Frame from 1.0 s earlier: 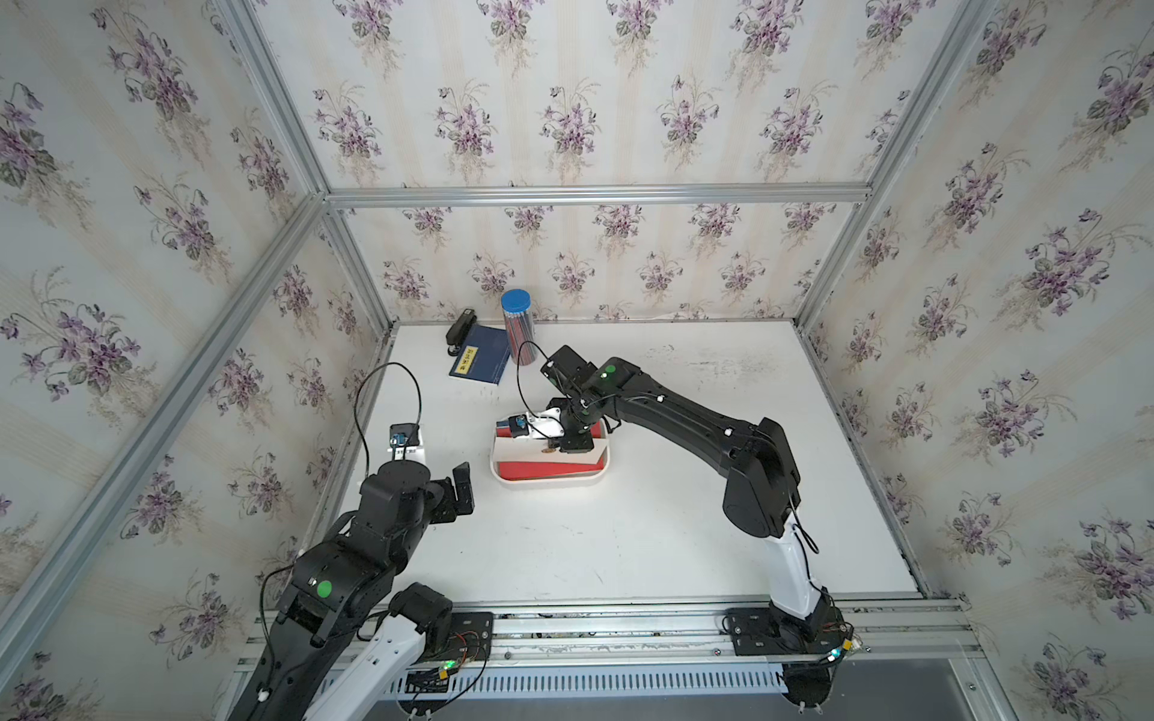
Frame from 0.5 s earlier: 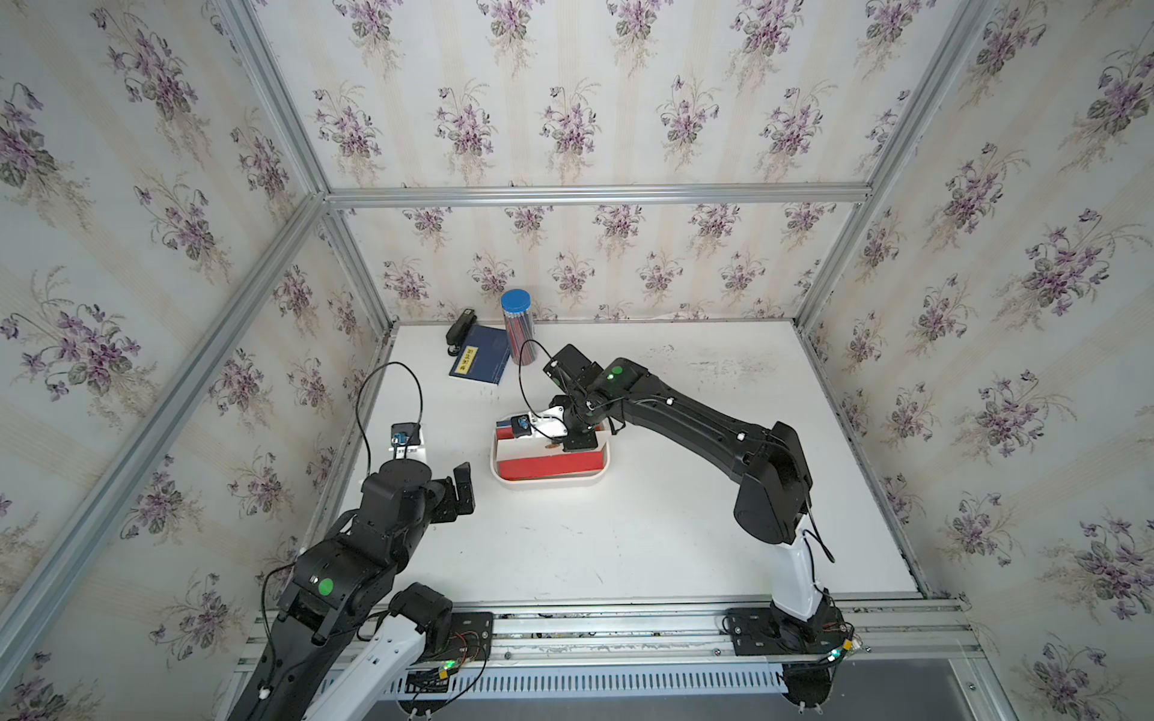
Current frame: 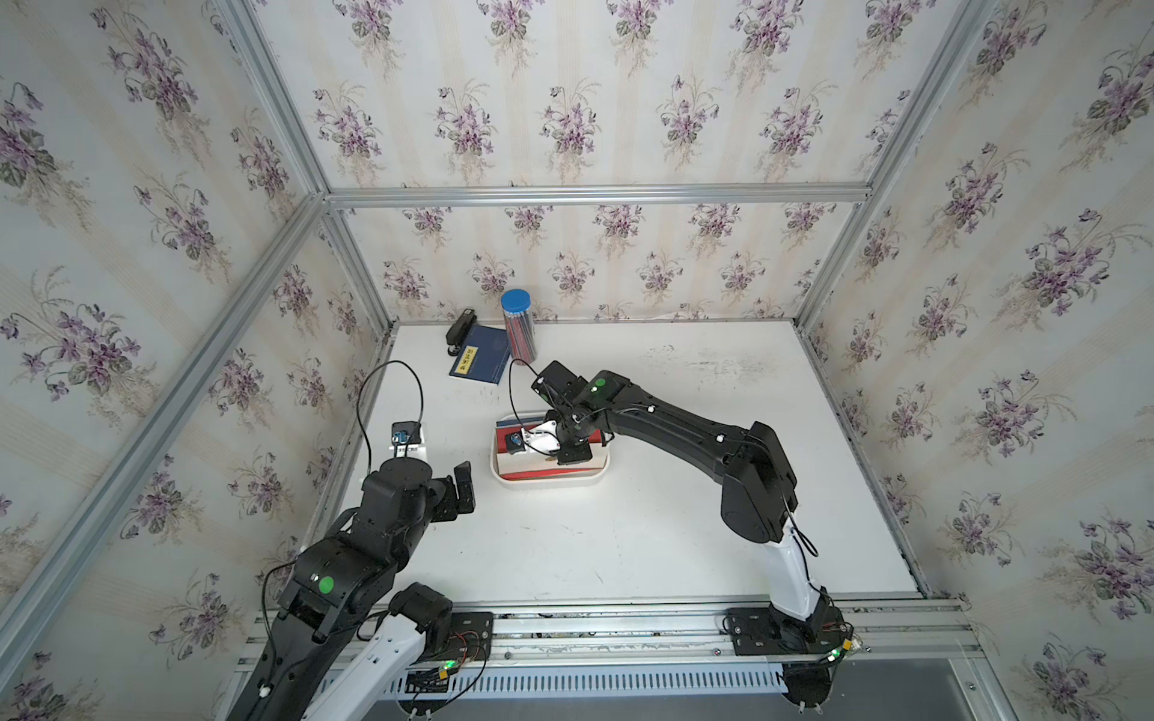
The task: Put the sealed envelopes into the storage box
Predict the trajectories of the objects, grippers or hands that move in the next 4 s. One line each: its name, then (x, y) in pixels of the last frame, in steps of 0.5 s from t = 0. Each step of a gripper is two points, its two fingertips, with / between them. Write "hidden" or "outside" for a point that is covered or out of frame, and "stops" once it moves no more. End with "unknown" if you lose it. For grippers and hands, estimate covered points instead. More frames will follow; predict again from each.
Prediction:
robot's left gripper: (413, 470)/(469, 465) (413, 470)/(469, 465) (414, 470)/(470, 465) (414, 469)/(470, 465) (426, 466)/(478, 464) (416, 447)/(462, 442) (438, 415)/(481, 417) stops
robot's right gripper: (553, 454)/(553, 452) (551, 456)/(550, 446) (548, 429)/(548, 412) (602, 408)/(614, 394) (738, 433)/(770, 436) (755, 433)/(786, 440) (743, 404)/(773, 407) (743, 421)/(788, 428) (746, 410)/(790, 418)

